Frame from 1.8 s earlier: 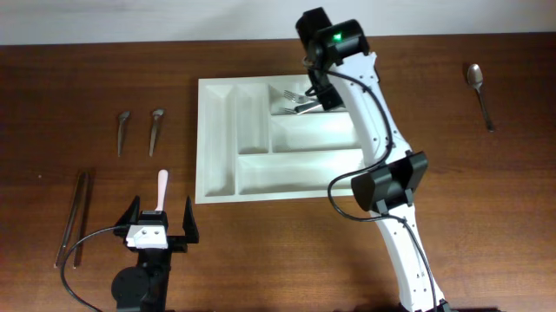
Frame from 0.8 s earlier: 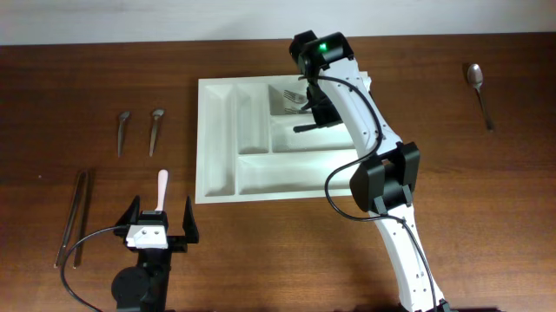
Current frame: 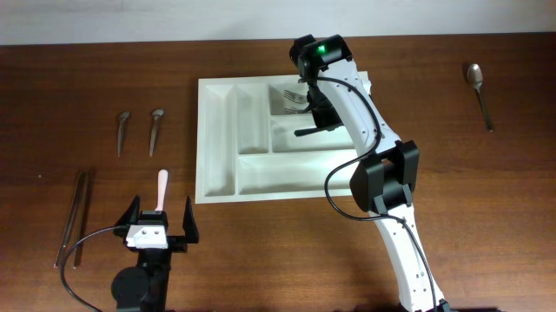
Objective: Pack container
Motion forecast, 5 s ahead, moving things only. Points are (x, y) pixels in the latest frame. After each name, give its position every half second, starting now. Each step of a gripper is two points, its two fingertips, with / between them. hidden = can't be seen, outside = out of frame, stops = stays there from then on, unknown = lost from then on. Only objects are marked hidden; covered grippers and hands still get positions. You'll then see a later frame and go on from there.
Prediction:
large metal spoon: (332, 127) (324, 143) stops
robot's right gripper: (330, 126)/(330, 128) (328, 119)/(334, 133) (375, 73)/(408, 92) (414, 72)/(457, 72) (508, 79)/(550, 83) (463, 81)/(502, 75) (475, 93)/(513, 92) (464, 101)/(500, 100) (458, 109)/(494, 109) (457, 111)/(492, 111) (464, 106)/(484, 106)

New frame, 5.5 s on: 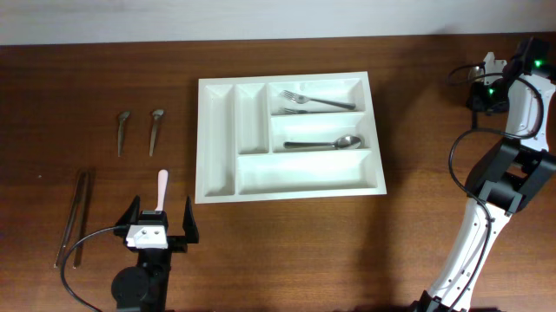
large metal spoon: (475, 96) (476, 95) (479, 96) (485, 92) (484, 80) (429, 72) (375, 70) (348, 72) (346, 77) (345, 95) (336, 119)
robot's right gripper: (469, 104)/(481, 104) (474, 103)/(479, 104) (476, 103)/(477, 103) (479, 106)/(479, 106) (477, 86)/(477, 86) (420, 80)/(421, 80) (363, 77)/(364, 77) (332, 83)/(332, 83) (346, 68)/(346, 68) (348, 107)/(348, 107) (325, 122)/(325, 122)

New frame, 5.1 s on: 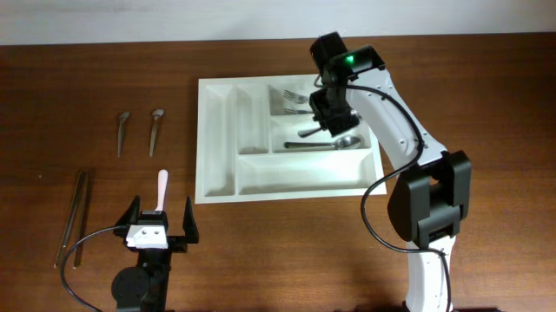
large metal spoon: (334, 124) (333, 134) (322, 143) (314, 139) stops
robot's left gripper: (138, 198)/(186, 198) (138, 198)/(186, 198) (139, 198)/(186, 198) (138, 198)/(186, 198) (138, 198)/(186, 198) (138, 198)/(186, 198) (138, 198)/(186, 198) (138, 198)/(186, 198) (126, 196)/(178, 196) (58, 166)/(123, 160) (95, 174)/(146, 170)
robot's right gripper: (325, 128)/(325, 129) (327, 136)/(327, 136) (323, 128)/(324, 131) (313, 107)/(328, 133) (364, 53)/(405, 64) (451, 78)/(497, 69) (475, 96)/(518, 91) (470, 94)/(512, 91) stops

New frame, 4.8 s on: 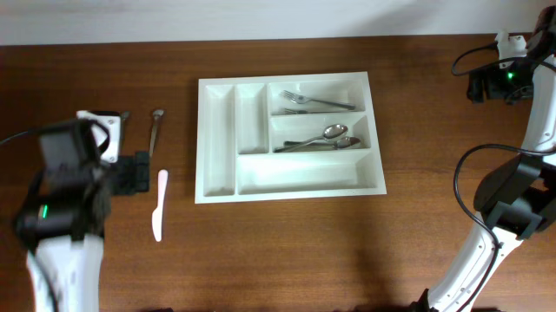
robot's left gripper: (83, 161)/(139, 161) (67, 197)/(116, 183) (49, 204)/(100, 194) (49, 218)/(94, 204) (43, 218)/(90, 210) (48, 216)/(92, 211) (53, 221)/(96, 215) (52, 218)/(95, 212) (54, 219)/(96, 214) (60, 224)/(101, 218) (65, 222)/(95, 218)

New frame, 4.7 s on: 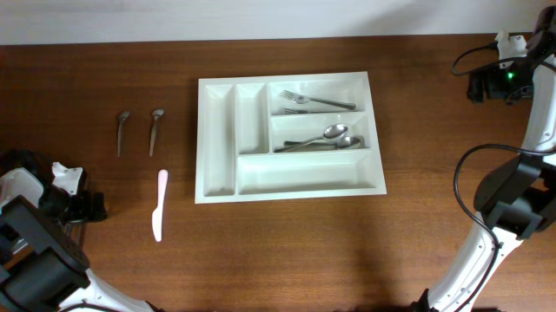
long metal tongs: (76, 218) (83, 218) (82, 211) (94, 132) (214, 68) (274, 103) (295, 144) (308, 149) (319, 155) (323, 160) (315, 160)
robot's left gripper: (60, 224)/(101, 218) (71, 221)/(90, 218) (79, 217)/(80, 217) (98, 125)/(100, 124) (229, 69)/(229, 67) (279, 132)/(280, 129) (291, 144)/(291, 141) (301, 147)/(301, 144) (313, 154)/(314, 151) (322, 164)/(323, 161) (310, 165)/(311, 162)

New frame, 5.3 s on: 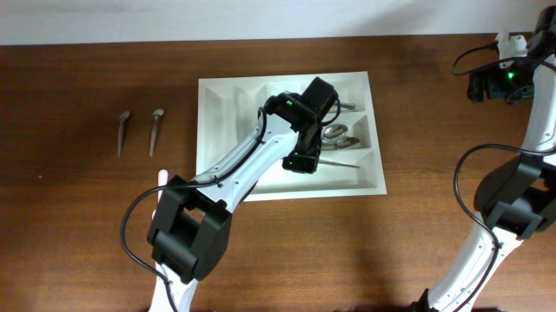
long metal tongs: (311, 160) (307, 182) (310, 178) (309, 173) (308, 176) (304, 174) (299, 177) (301, 173) (303, 169) (309, 176) (311, 177)
robot's left gripper: (309, 163)/(310, 160) (306, 184)/(306, 181) (309, 178)/(309, 175) (306, 172)/(307, 169) (307, 175)/(307, 172) (302, 174)/(302, 171) (297, 176)/(298, 173) (298, 175)/(299, 172) (302, 170)/(303, 167) (308, 175)/(309, 172) (312, 177)/(312, 174)

